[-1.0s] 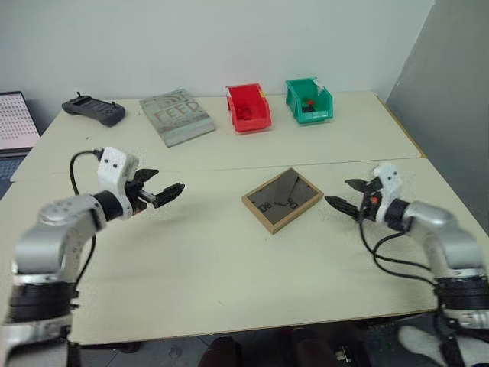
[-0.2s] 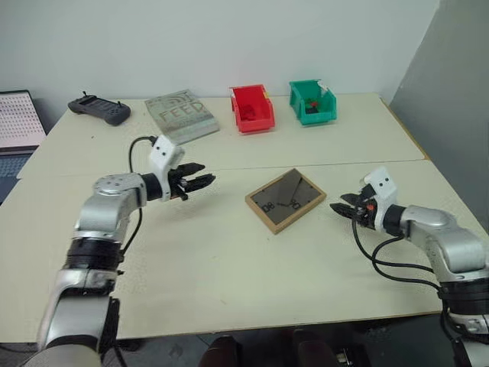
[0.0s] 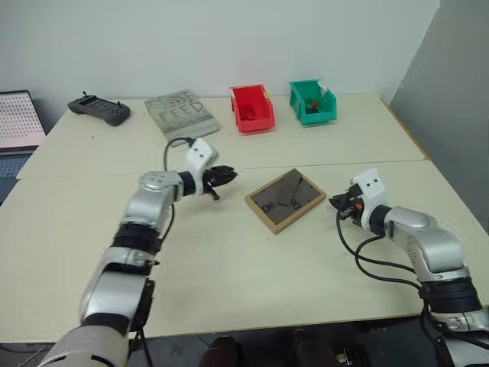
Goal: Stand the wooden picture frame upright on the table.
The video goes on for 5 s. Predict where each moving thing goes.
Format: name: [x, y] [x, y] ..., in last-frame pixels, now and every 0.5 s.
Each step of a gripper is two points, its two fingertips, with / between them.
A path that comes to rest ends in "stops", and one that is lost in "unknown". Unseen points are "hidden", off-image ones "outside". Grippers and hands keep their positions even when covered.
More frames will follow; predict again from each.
wooden picture frame: [285, 200] [278, 199] [267, 218] [249, 228] [234, 236] [234, 236] [234, 236] [234, 237] [240, 193] [235, 158] [236, 165]
left gripper: [238, 174]/[234, 169] [253, 195]/[251, 193] [239, 226]/[237, 224] [224, 227]/[222, 224] [207, 233]/[206, 231] [201, 245]/[199, 246] [222, 245]/[216, 249] [227, 256]/[223, 258] [231, 214]/[226, 216] [228, 181]/[224, 183] [232, 188]/[227, 191]
right gripper: [329, 200]/[332, 197] [307, 199]/[309, 196] [281, 199]/[283, 196] [272, 215]/[274, 213] [270, 225]/[271, 223] [274, 229]/[275, 226] [261, 230]/[262, 228] [263, 233]/[265, 230] [275, 174]/[280, 168] [235, 156]/[247, 137] [249, 169]/[256, 148]

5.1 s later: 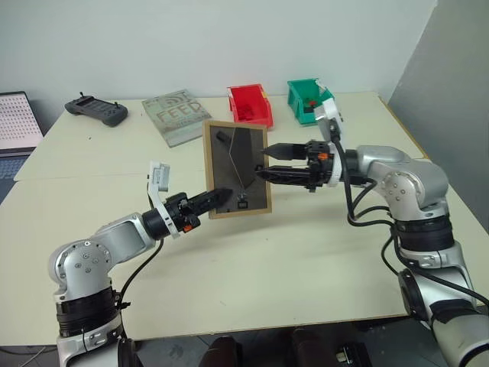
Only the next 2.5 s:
wooden picture frame: [237, 169] [249, 188] [258, 197] [256, 176] [254, 154] [252, 158]
left gripper: [233, 191]/[228, 194] [241, 207]/[236, 210] [245, 220]/[239, 221] [237, 217]/[221, 211] [229, 214]/[203, 200] [231, 216]/[201, 200]
right gripper: [255, 173]/[261, 151] [270, 163]/[277, 165] [267, 160]/[272, 185] [260, 168]/[265, 182] [253, 176]/[259, 179] [248, 188]/[254, 186]

